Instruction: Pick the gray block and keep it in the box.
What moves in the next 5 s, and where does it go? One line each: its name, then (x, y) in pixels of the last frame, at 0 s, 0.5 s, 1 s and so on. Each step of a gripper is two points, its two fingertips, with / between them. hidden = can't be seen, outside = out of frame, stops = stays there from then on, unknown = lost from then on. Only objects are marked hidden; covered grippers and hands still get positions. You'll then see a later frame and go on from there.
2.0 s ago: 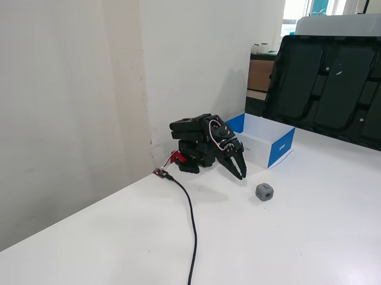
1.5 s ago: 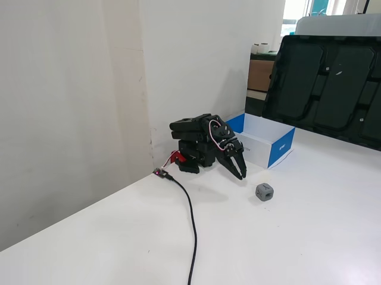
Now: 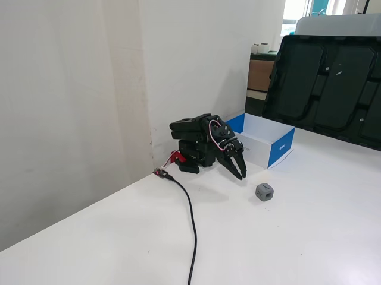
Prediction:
gray block: (264, 192) (264, 192) (264, 192) (264, 192) (264, 192) (264, 192) (264, 192) (267, 187) (282, 164) (288, 130) (273, 115)
gripper: (243, 180)/(243, 180) (243, 178)/(243, 178) (251, 174)/(251, 174) (259, 174)/(264, 175) (261, 183)/(270, 187) (261, 190)/(271, 195) (261, 193)/(271, 198) (265, 192)/(272, 196) (282, 168)/(291, 170) (286, 134)/(295, 131) (267, 121)/(274, 118)

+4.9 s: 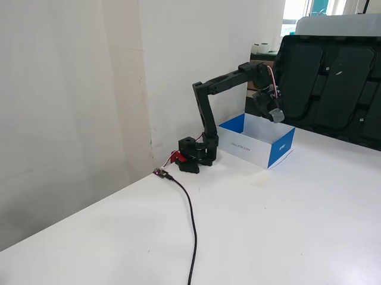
gray block: (276, 115) (261, 115) hidden hidden hidden hidden hidden hidden hidden hidden hidden
gripper: (271, 122)/(279, 119) (257, 121)/(264, 118) (256, 121)/(262, 118) (267, 130)/(267, 130) (261, 156)/(261, 156) (249, 173)/(249, 173) (248, 176)/(248, 176) (245, 177)/(245, 177) (243, 178)/(243, 178) (239, 181)/(239, 181) (239, 181)/(239, 181)

